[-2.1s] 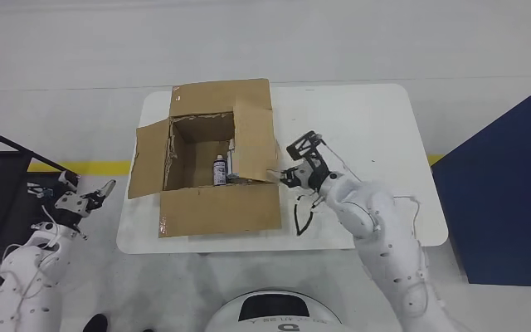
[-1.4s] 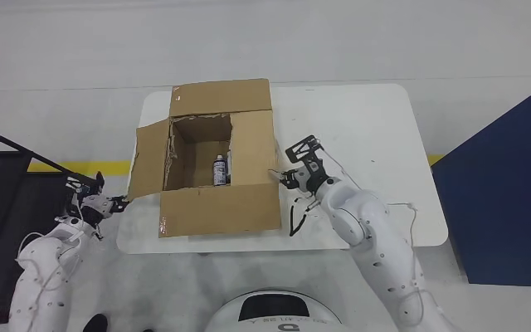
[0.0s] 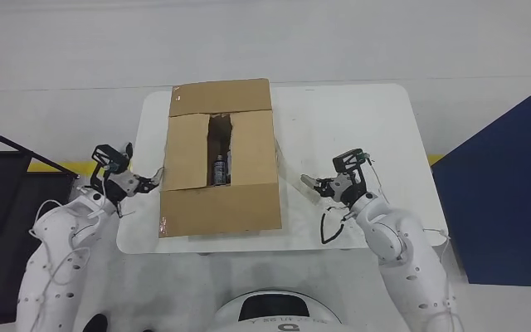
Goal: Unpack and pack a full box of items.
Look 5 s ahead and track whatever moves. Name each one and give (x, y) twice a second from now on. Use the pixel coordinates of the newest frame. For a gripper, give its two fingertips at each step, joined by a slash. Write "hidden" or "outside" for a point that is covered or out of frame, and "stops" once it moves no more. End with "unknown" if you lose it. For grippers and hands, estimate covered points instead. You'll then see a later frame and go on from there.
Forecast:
robot's left gripper: (128, 144)/(170, 172) (127, 136)/(170, 164) (130, 137)/(172, 166) (102, 133)/(151, 158) (131, 139)/(172, 168) (130, 136)/(172, 165) (126, 137)/(168, 164) (126, 138)/(168, 165) (103, 142)/(147, 162) (111, 123)/(154, 147) (135, 123)/(179, 146)
robot's right gripper: (299, 177)/(338, 159) (284, 206)/(316, 176) (268, 181)/(296, 157) (250, 154)/(290, 140) (243, 155)/(282, 136) (267, 83)/(298, 97) (246, 78)/(279, 91) (260, 75)/(268, 89) (255, 96)/(263, 103) (256, 105)/(269, 106) (265, 121)/(287, 115)

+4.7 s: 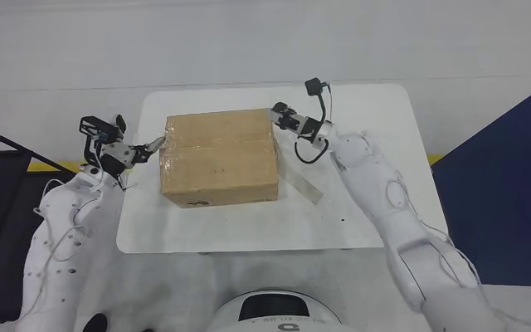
clear packing tape strip: (296, 178) (296, 178) (296, 178) (296, 178) (295, 177) (287, 138) (271, 135) (254, 132) (240, 130) (233, 132) (227, 134)
robot's left gripper: (118, 117)/(165, 140) (134, 121)/(178, 144) stops
robot's right gripper: (260, 112)/(275, 110) (265, 118)/(288, 112) (288, 141)/(322, 127) (288, 164)/(320, 144) (269, 171)/(300, 146) (279, 140)/(313, 125) (279, 132)/(324, 124) (276, 112)/(331, 107) (195, 109)/(252, 83) (147, 86)/(216, 65) (184, 108)/(246, 89)

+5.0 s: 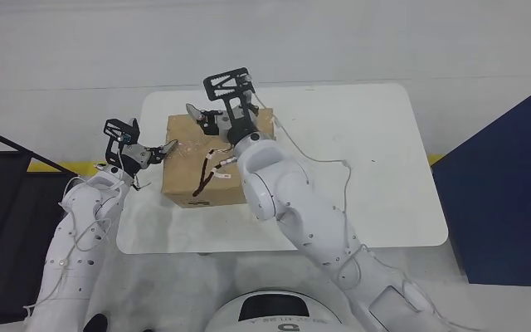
robot's left gripper: (133, 120)/(178, 142) (133, 120)/(178, 142) (133, 120)/(178, 142) (132, 120)/(177, 142) (102, 113)/(154, 135) (131, 134)/(164, 154) (150, 135)/(178, 154) (165, 138)/(188, 158) (150, 128)/(176, 146) (158, 113)/(196, 155) (190, 107)/(219, 150)
robot's right gripper: (184, 108)/(246, 89) (263, 123)/(287, 130) (266, 123)/(282, 129) (263, 126)/(277, 131) (243, 124)/(261, 130) (239, 122)/(258, 129) (243, 124)/(261, 131) (243, 125)/(260, 131) (244, 126)/(260, 132) (244, 128)/(262, 133) (248, 132)/(264, 136)

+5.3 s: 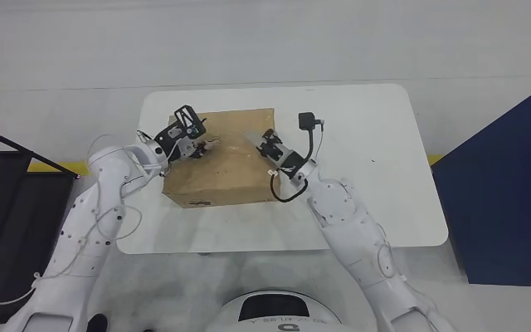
brown cardboard box: (222, 158) (222, 158) (222, 158) (222, 158) (222, 158) (222, 158) (222, 158) (222, 158) (216, 159) (207, 161) (199, 163)
clear packing tape strip: (228, 141) (230, 134) (225, 140) (220, 146) (217, 150) (218, 152) (218, 153) (218, 153) (213, 152) (203, 151) (196, 150)
robot's left gripper: (202, 115)/(219, 142) (209, 113)/(209, 113) (197, 109)/(199, 113) (124, 110)/(135, 116) (133, 132)/(171, 162) (164, 151)/(196, 196) (176, 166)/(201, 215) (178, 167)/(198, 199) (165, 159)/(165, 159) (144, 142)/(144, 143) (134, 136)/(147, 151)
robot's right gripper: (244, 131)/(261, 134) (244, 128)/(261, 130) (247, 128)/(262, 129) (243, 128)/(260, 127) (236, 124)/(256, 123) (237, 125)/(257, 124) (237, 127)/(256, 125) (235, 128)/(255, 125) (235, 128)/(255, 126) (235, 128)/(255, 126) (233, 127)/(252, 130)

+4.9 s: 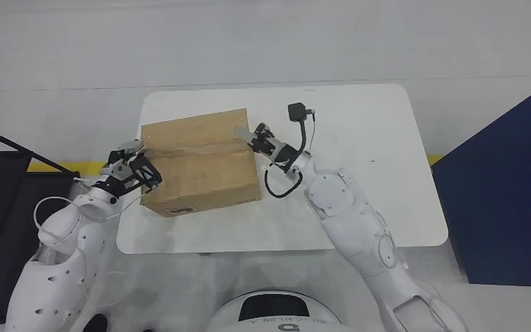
brown cardboard box: (199, 163) (199, 163) (199, 163) (199, 163) (199, 163) (199, 163) (208, 160) (218, 158) (223, 156) stops
clear packing tape strip: (196, 150) (195, 149) (194, 149) (194, 149) (194, 149) (194, 149) (206, 146) (218, 144) (225, 143) stops
robot's left gripper: (135, 137)/(145, 149) (111, 131)/(143, 160) (40, 142)/(103, 161) (90, 151)/(129, 179) (117, 151)/(120, 154) (120, 136)/(120, 136) (156, 133)/(156, 133) (178, 131)/(178, 131) (148, 133)/(148, 133) (167, 148)/(167, 149) (175, 151)/(176, 151)
robot's right gripper: (234, 128)/(253, 129) (225, 127)/(246, 132) (219, 127)/(241, 133) (215, 123)/(238, 129) (214, 122)/(238, 128) (214, 121)/(238, 128) (214, 121)/(238, 128) (214, 121)/(238, 128) (247, 121)/(257, 127) (285, 132)/(283, 140) (280, 134)/(278, 144)

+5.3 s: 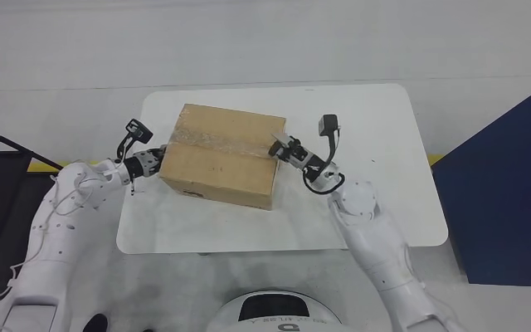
robot's left gripper: (177, 151)/(177, 151) (163, 142)/(170, 147) (105, 115)/(150, 139) (131, 129)/(153, 141) (125, 128)/(142, 134) (154, 140)/(132, 121) (166, 147)/(159, 129) (174, 141)/(170, 131) (173, 136)/(173, 136) (168, 134)/(168, 134) (168, 137)/(168, 137)
robot's right gripper: (272, 128)/(272, 143) (264, 125)/(265, 143) (253, 121)/(258, 140) (252, 123)/(258, 141) (252, 123)/(258, 141) (252, 123)/(258, 141) (252, 123)/(258, 141) (252, 123)/(258, 141) (252, 123)/(258, 141) (252, 123)/(258, 141) (274, 126)/(272, 138)

